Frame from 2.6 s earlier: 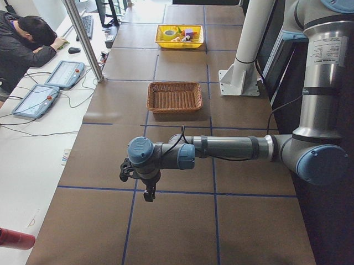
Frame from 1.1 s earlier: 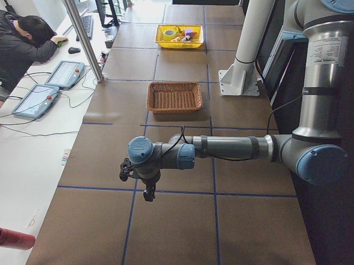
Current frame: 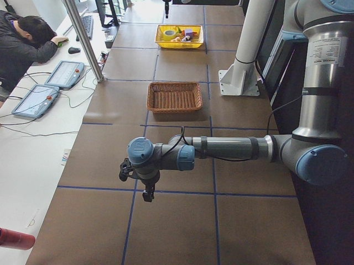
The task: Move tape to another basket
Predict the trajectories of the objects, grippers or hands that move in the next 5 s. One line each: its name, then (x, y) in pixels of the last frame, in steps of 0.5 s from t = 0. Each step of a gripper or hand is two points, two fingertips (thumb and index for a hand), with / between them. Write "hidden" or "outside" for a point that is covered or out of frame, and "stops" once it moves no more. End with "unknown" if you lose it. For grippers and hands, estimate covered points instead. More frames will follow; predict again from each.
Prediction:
yellow tape roll: (169, 35) (169, 35) (169, 35) (169, 35) (169, 35) (169, 33) (169, 31) (165, 28) (166, 28) (171, 31) (176, 33)
robot's left gripper: (153, 198)/(158, 178) (152, 197)/(157, 177) (152, 196)/(157, 176) (152, 196)/(156, 176) (152, 196)/(156, 176) (152, 196)/(156, 176) (151, 192)/(156, 173) (148, 180)/(154, 161) (150, 152)/(153, 135) (158, 112)/(156, 96) (166, 85)/(162, 69)
robot's right gripper: (166, 18)/(166, 13) (166, 28)/(166, 23) (166, 32)/(166, 28) (167, 34)/(168, 30) (169, 36)/(170, 31) (170, 35)/(170, 33) (169, 30)/(169, 29) (165, 26)/(166, 25) (164, 32)/(165, 31) (168, 36)/(169, 37) (175, 37)/(175, 38)

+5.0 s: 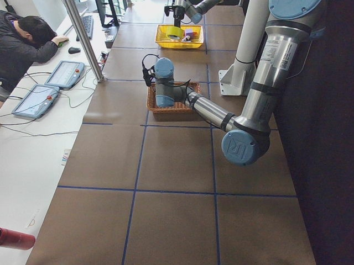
yellow tape roll: (175, 33) (185, 34) (191, 35) (197, 35) (204, 36) (204, 36) (203, 37) (200, 39) (197, 41) (194, 44) (189, 60)
robot's left gripper: (165, 86)/(161, 71) (176, 68)/(170, 53) (186, 50)/(179, 36) (193, 43)/(186, 29) (199, 38)/(191, 25) (200, 37)/(192, 23) (201, 33)/(195, 23) (200, 26)/(200, 26) (198, 25)/(198, 25) (188, 35)/(188, 35) (185, 54)/(185, 54)
robot's right gripper: (174, 37)/(175, 38) (184, 39)/(185, 40) (194, 40)/(195, 42) (200, 41)/(201, 43) (204, 42)/(205, 44) (206, 43)/(206, 45) (204, 42)/(205, 45) (203, 37)/(205, 47) (202, 35)/(204, 46) (191, 28)/(193, 37) (171, 19)/(173, 25)

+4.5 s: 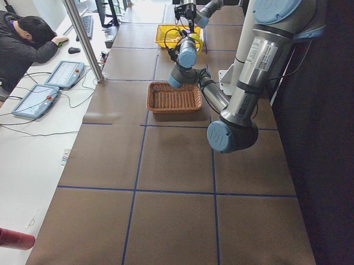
yellow tape roll: (194, 44) (189, 62) (183, 76) (179, 89) (178, 94) (178, 98) (178, 99) hidden hidden hidden (178, 99)
hand on the right: (63, 38)/(69, 39) (63, 38)/(69, 39) (62, 37)/(68, 39) (59, 35)/(65, 36) (44, 26)/(48, 24) (29, 17)/(32, 13) (24, 18)/(23, 12) (21, 16)/(17, 10) (17, 13)/(11, 6) stops
hand on the left: outside (47, 41)/(53, 40) (47, 41)/(52, 39) (46, 42)/(51, 41) (45, 50)/(45, 51) (43, 58)/(39, 61) stops
robot's left gripper: (188, 37)/(188, 37) (184, 55)/(184, 55) (182, 69)/(182, 69) (177, 82)/(177, 82) (177, 91)/(177, 91) (178, 94)/(178, 91) (172, 96)/(174, 86) (161, 107)/(165, 95) (152, 130)/(156, 116) (143, 159)/(149, 143) (141, 180)/(146, 161)
robot's right gripper: (190, 27)/(192, 36) (170, 19)/(172, 25) (161, 18)/(162, 20) (160, 15)/(160, 13) (161, 9)/(160, 6) (162, 8)/(161, 5) (165, 8)/(163, 4) (174, 6)/(172, 2) (176, 4)/(175, 1) stops

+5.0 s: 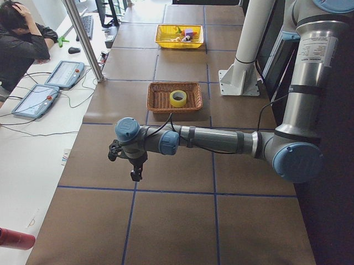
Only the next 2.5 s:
hand on the right: (18, 13)/(12, 6) (19, 13)/(12, 6) (19, 13)/(13, 6) (18, 15)/(11, 9) (16, 18)/(9, 13) (15, 19)/(8, 15)
robot's left gripper: (141, 179)/(146, 161) (143, 192)/(148, 172) (154, 201)/(157, 180) (156, 203)/(159, 182) stops

